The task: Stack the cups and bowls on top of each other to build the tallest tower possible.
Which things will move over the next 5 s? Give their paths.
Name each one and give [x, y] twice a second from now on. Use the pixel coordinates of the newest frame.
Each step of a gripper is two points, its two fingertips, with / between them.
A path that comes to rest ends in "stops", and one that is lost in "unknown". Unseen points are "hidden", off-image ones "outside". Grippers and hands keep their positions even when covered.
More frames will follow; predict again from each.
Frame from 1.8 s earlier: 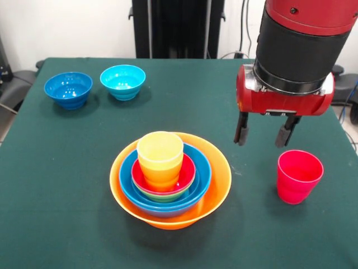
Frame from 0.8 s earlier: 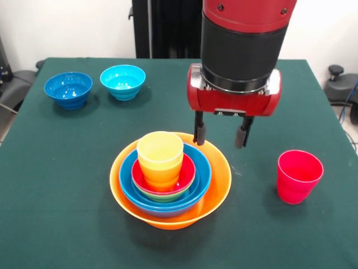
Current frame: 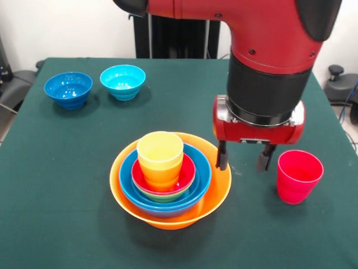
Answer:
gripper: [260, 171]/[231, 169] [279, 161]/[248, 159] [295, 152]/[263, 151] [304, 158]/[271, 157] [304, 167]/[273, 166] [304, 178]/[275, 177] [299, 196]/[280, 196] [287, 199]/[287, 199] [301, 199]/[274, 199] [306, 197]/[279, 197] [332, 182]/[300, 183]

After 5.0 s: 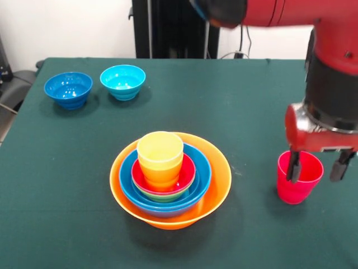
gripper: [331, 184]/[299, 184] [349, 153]/[316, 154] [344, 139]/[313, 140] [339, 136]/[309, 138] [325, 149]/[297, 150] [307, 161]/[280, 161] [290, 175]/[263, 175] [277, 184]/[252, 184] [278, 183]/[255, 183] [286, 171]/[262, 172] [292, 168]/[267, 170]

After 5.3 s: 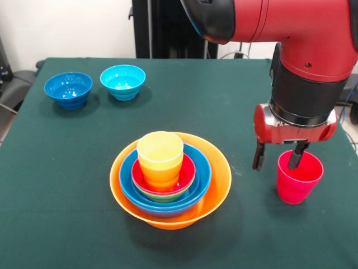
red plastic cup: [299, 176] [299, 176] [299, 176] [299, 176] [299, 176] [299, 176] [299, 176] [298, 176] [307, 181] [308, 176] [295, 145]
gripper: [292, 168]/[267, 169] [291, 163]/[266, 165] [288, 160]/[264, 161] [283, 161]/[260, 163] [287, 162]/[264, 163] [300, 164]/[278, 166] [301, 173]/[280, 176] [293, 186]/[272, 188] [290, 194]/[290, 194] [290, 189]/[290, 189] [276, 161]/[276, 161]

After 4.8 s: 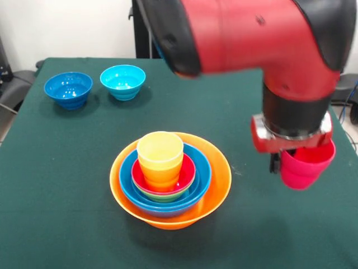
red plastic cup: [307, 160] [277, 123] [237, 86] [223, 72] [218, 66] [202, 67] [175, 80] [148, 108] [147, 136] [152, 140] [155, 138]
gripper: [286, 174]/[286, 174] [252, 138]/[252, 138] [213, 105]/[213, 105] [202, 90]/[202, 90] [197, 83]/[197, 83] [187, 82]/[187, 82] [153, 99]/[153, 99] [126, 128]/[126, 128] [130, 154]/[130, 154] [135, 157]/[135, 157] [137, 155]/[137, 155]

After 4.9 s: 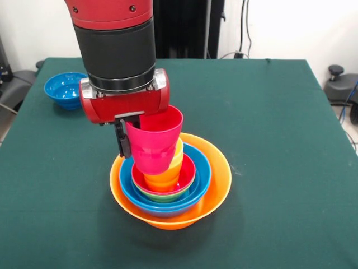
red plastic cup: [154, 138] [157, 137] [159, 137] [168, 137] [174, 134] [173, 128] [172, 119] [172, 119] [174, 117] [177, 114] [178, 107]
gripper: [137, 155]/[137, 155] [140, 155]/[140, 155] [141, 155]/[141, 155] [151, 155]/[151, 155] [158, 153]/[158, 153] [154, 146]/[154, 146] [152, 139]/[152, 139] [152, 138]/[152, 138] [155, 137]/[155, 137] [158, 134]/[158, 134] [161, 125]/[161, 125]

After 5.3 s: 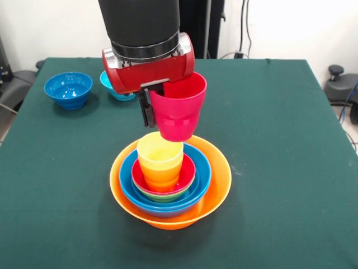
red plastic cup: [178, 105] [171, 106] [169, 98] [160, 99] [147, 99] [146, 106] [153, 117] [170, 124] [183, 197] hidden hidden
gripper: [159, 124]/[159, 124] [153, 124]/[153, 124] [152, 116]/[152, 116] [142, 118]/[142, 118] [127, 118]/[127, 118] [119, 122]/[119, 122] [134, 138]/[134, 138] [156, 145]/[156, 145] [173, 140]/[144, 148] [168, 137]/[140, 146] [167, 137]/[139, 146]

